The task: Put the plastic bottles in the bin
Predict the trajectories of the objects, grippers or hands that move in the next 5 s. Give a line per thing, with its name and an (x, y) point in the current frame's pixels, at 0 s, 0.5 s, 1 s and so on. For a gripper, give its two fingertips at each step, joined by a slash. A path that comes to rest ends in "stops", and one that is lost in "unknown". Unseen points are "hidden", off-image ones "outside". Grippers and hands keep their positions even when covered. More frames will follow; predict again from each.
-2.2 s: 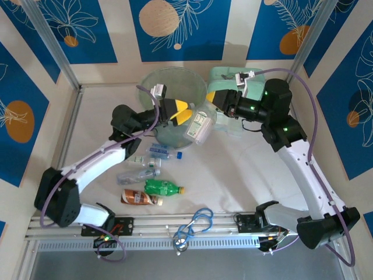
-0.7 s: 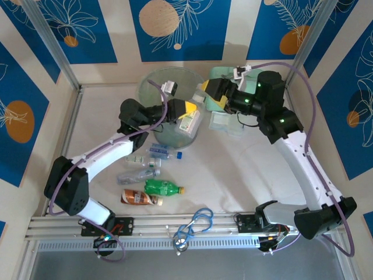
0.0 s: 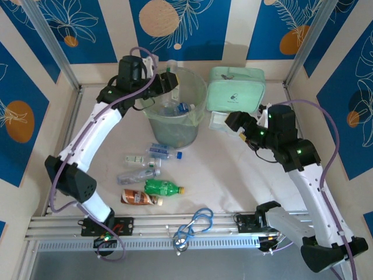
clear square bottle with white label: (171, 85) (181, 96) (187, 96) stops
green bottle with yellow cap: (163, 188) (163, 188) (163, 188) (163, 188) (163, 188) (163, 188) (164, 187) (164, 185) (169, 164) (176, 143) (188, 125)
robot's left gripper: (168, 84)/(177, 80) (156, 90)/(174, 87) (129, 108)/(149, 104) (125, 138)/(143, 132) (123, 140)/(141, 133) (123, 143)/(140, 135) (124, 142)/(141, 134) (125, 142)/(141, 134) (131, 133)/(146, 124) (157, 108)/(166, 106) (183, 120)/(192, 123)
robot's right gripper: (227, 120)/(241, 133) (227, 128)/(241, 141) (200, 158)/(217, 163) (168, 184)/(187, 174) (158, 190)/(174, 177) (158, 193)/(173, 180) (162, 194)/(175, 182) (164, 192)/(175, 182) (164, 180)/(176, 171) (180, 143)/(192, 138) (186, 137)/(198, 133)

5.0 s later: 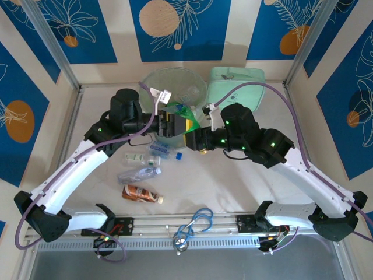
green bottle with yellow cap: (188, 125) (187, 126) (182, 122) (164, 99) (160, 87) (159, 101) (161, 104) stops
robot's left gripper: (183, 120)/(192, 123) (185, 119)/(192, 121) (185, 118)/(191, 119) (145, 84)/(154, 79) (148, 79)/(155, 70) (139, 79)/(155, 68) (109, 132)/(125, 121) (116, 175)/(129, 163) (111, 150)/(128, 139) (97, 150)/(111, 137) (99, 152)/(112, 139)
robot's right gripper: (186, 137)/(198, 133) (184, 140)/(197, 136) (183, 140)/(197, 135) (204, 129)/(226, 126) (205, 136)/(227, 134) (203, 137)/(225, 135) (194, 146)/(214, 142) (189, 155)/(209, 150) (161, 185)/(176, 174) (141, 200)/(153, 185) (136, 201)/(147, 187)

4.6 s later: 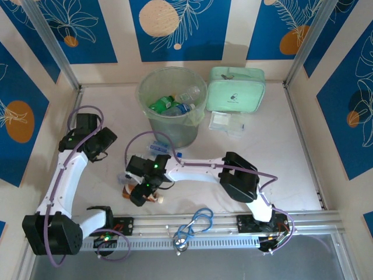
brown coffee bottle: (142, 194) (142, 194) (145, 190) (166, 167) (187, 144) (195, 135) (194, 134) (184, 117) (167, 88) (170, 103) (175, 103)
robot's left gripper: (97, 152)/(110, 138) (99, 152)/(112, 138) (100, 150)/(112, 137) (134, 116)/(142, 107) (179, 109)/(180, 108) (191, 117)/(191, 119) (194, 120)/(194, 122) (191, 109)/(193, 109) (154, 72)/(161, 67) (153, 90)/(166, 80) (111, 110)/(127, 98)
robot's right gripper: (139, 200)/(151, 185) (138, 202)/(148, 189) (142, 195)/(150, 185) (164, 149)/(175, 143) (189, 136)/(197, 134) (184, 137)/(191, 136) (183, 137)/(190, 136) (188, 133)/(203, 132) (217, 132)/(235, 135) (216, 133)/(234, 136) (208, 138)/(226, 139)

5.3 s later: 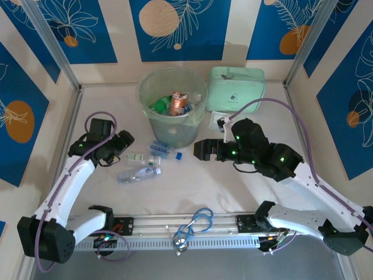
clear bluish bottle with white cap: (139, 174) (139, 174) (139, 174) (139, 174) (140, 175) (140, 178) (139, 178) (144, 150) (165, 129) (175, 121) (179, 115)
robot's left gripper: (116, 153)/(129, 140) (120, 157)/(132, 143) (115, 179)/(126, 164) (122, 186)/(132, 170) (125, 185)/(134, 169) (129, 185)/(136, 173) (129, 183)/(136, 173) (134, 148)/(141, 140) (163, 116)/(172, 112) (170, 113)/(178, 109) (172, 107)/(187, 100)
robot's right gripper: (195, 147)/(214, 146) (190, 154)/(209, 152) (187, 154)/(206, 151) (188, 154)/(207, 152) (188, 155)/(207, 152) (188, 154)/(207, 152) (188, 154)/(207, 152) (166, 157)/(185, 151) (165, 138)/(183, 133) (173, 133)/(184, 131) (180, 128)/(189, 127)

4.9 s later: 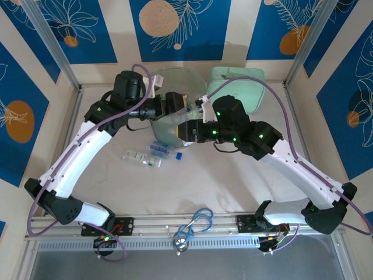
clear bluish bottle with white cap: (179, 117) (180, 109) (181, 102) (178, 92) (162, 68) (158, 90) (152, 100) stops
robot's left gripper: (173, 110)/(186, 104) (175, 96)/(179, 86) (186, 91)/(183, 88) (185, 89)/(184, 86) (157, 51)/(164, 49) (155, 80)/(169, 82) (143, 80)/(164, 84) (103, 144)/(118, 134) (122, 159)/(133, 144) (127, 164)/(137, 149) (130, 162)/(137, 152)
robot's right gripper: (178, 129)/(187, 128) (188, 121)/(195, 121) (184, 115)/(188, 115) (182, 114)/(187, 116) (206, 126)/(221, 130) (211, 134)/(227, 139) (209, 136)/(225, 140) (195, 150)/(212, 150) (185, 159)/(203, 157) stops

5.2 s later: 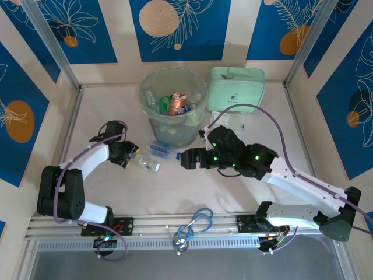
clear bottle with green-and-white label: (142, 160) (143, 132) (171, 121) (179, 119) (184, 120) (186, 117) (209, 100) (211, 94) (211, 94) (198, 82) (185, 80)
robot's left gripper: (129, 162)/(136, 152) (131, 125)/(139, 118) (165, 110)/(169, 109) (176, 108)/(178, 108) (179, 108)/(181, 108) (172, 92)/(179, 90) (187, 101)/(188, 101) (203, 113)/(204, 114) (206, 114)/(206, 114) (198, 108)/(200, 109) (176, 75)/(183, 79)
robot's right gripper: (182, 159)/(200, 156) (169, 150)/(187, 147) (174, 125)/(189, 124) (172, 125)/(185, 123) (172, 123)/(182, 121) (176, 118)/(186, 117) (201, 91)/(208, 96) (202, 90)/(208, 95) (202, 89)/(207, 95) (209, 87)/(220, 98) (238, 115)/(249, 130)

